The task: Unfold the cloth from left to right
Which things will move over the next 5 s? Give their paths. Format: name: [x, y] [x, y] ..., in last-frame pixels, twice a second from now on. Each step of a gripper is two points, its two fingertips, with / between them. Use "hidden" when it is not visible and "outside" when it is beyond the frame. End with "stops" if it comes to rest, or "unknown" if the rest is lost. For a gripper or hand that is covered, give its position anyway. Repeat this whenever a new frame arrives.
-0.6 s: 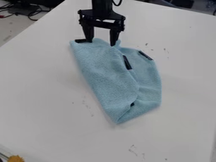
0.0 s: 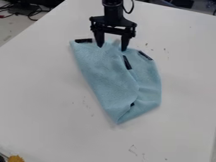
light blue cloth: [118, 76] [118, 76] [118, 76] [118, 76] [118, 76] [119, 75] [119, 73] [116, 73] [107, 80] [96, 78] [93, 77]
black robot gripper: [100, 47]/[124, 51] [113, 47]/[136, 51] [126, 48]/[148, 51] [121, 56]/[141, 59] [121, 64]/[136, 65] [126, 63]/[131, 63] [122, 53]/[125, 53] [108, 48]/[110, 48] [62, 66]/[64, 66] [38, 71]/[43, 70] [18, 77]/[34, 74]

